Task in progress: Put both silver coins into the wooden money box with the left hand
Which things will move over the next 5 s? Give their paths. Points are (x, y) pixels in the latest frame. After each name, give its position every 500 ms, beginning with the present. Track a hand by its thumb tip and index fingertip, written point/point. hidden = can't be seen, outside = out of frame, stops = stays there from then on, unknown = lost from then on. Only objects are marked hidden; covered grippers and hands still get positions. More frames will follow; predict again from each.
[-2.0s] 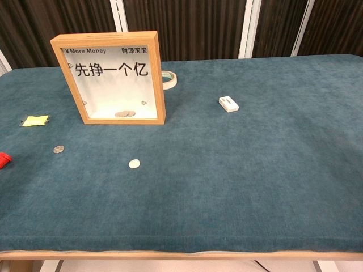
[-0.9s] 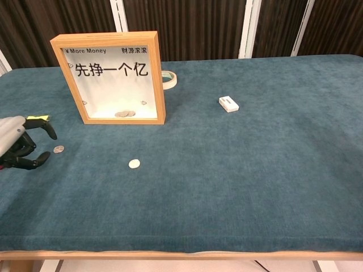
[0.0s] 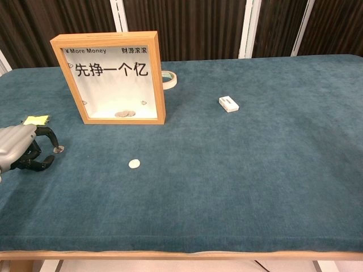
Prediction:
silver coin: (59, 149) (59, 149) (59, 149) (57, 148) (53, 148) (54, 146) (52, 140) (48, 107) (43, 28) (90, 8) (100, 23)
left robot hand: (53, 156)/(57, 147) (54, 154)/(60, 147) (56, 153)/(62, 147) (56, 152)/(60, 147) (54, 150)/(55, 146) (54, 148)/(54, 144) (53, 142)/(53, 138) (49, 108)/(48, 104) (42, 28)/(42, 23) (90, 7)/(92, 4) (99, 22)/(102, 20)

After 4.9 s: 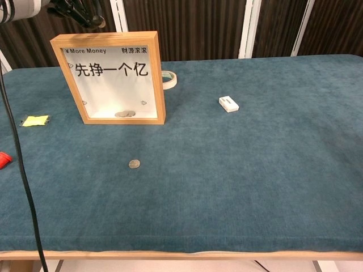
silver coin: (100, 22) (102, 29) (103, 31) hidden (137, 114) stops
left robot hand: (99, 21)/(102, 19) (100, 27)/(103, 24) (101, 29)/(104, 26) (98, 34)/(106, 31) (93, 40)/(104, 27) (83, 99)/(93, 85) (97, 155)/(105, 142) (118, 169)/(126, 157) (129, 169)/(136, 158) (133, 169)/(139, 160) (132, 168)/(138, 161)

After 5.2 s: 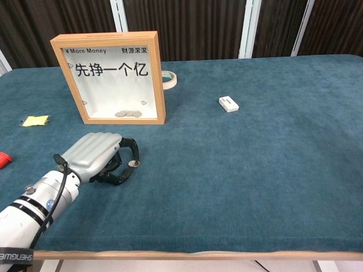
silver coin: (134, 164) (132, 162) (130, 163) (129, 159) (117, 134) (76, 50) (79, 1) (96, 20) (100, 27) hidden hidden
left robot hand: (132, 167)/(137, 161) (130, 166)/(134, 161) (129, 164)/(132, 161) (128, 160)/(130, 157) (115, 135)/(117, 131) (73, 50)/(75, 46) (75, 1)/(78, 0) (94, 19)/(96, 15) (98, 25)/(101, 21) (100, 29)/(104, 25) (100, 33)/(106, 29)

